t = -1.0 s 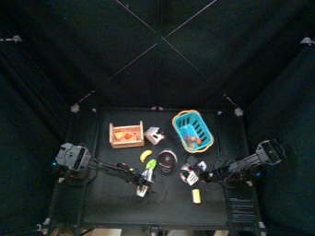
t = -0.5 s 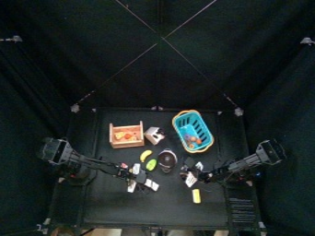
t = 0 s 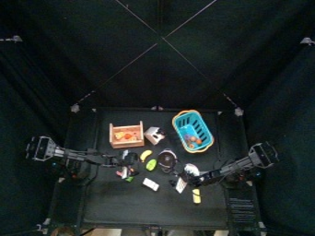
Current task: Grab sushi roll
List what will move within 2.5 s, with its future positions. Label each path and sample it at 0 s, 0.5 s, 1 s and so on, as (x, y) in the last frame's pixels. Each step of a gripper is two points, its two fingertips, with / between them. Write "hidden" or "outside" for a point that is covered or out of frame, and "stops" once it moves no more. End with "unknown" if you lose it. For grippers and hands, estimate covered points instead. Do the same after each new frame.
robot's left gripper: (143, 161)/(142, 173) (134, 157)/(134, 168) (132, 159)/(132, 170) stops
robot's right gripper: (168, 183)/(172, 174) (156, 188)/(161, 179) (150, 191)/(155, 181) (148, 189)/(153, 179) stops

